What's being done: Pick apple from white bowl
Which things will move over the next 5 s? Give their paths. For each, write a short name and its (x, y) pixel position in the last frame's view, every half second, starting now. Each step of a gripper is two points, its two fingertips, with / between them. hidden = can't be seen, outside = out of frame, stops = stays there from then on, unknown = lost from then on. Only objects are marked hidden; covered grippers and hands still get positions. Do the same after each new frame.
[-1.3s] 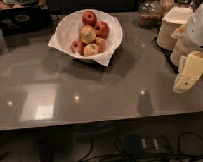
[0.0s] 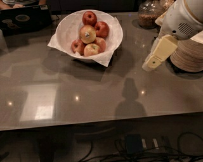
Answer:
robot gripper with cream fingers: (146, 69)/(147, 64) (124, 56)/(125, 51) (112, 50)/(113, 45) (105, 47)/(107, 42) (96, 48)/(98, 42) (87, 49)/(90, 42) (81, 50)/(84, 42) (79, 49)/(83, 41) (78, 48)/(82, 40) (79, 46)/(83, 37) (80, 44)/(85, 33)

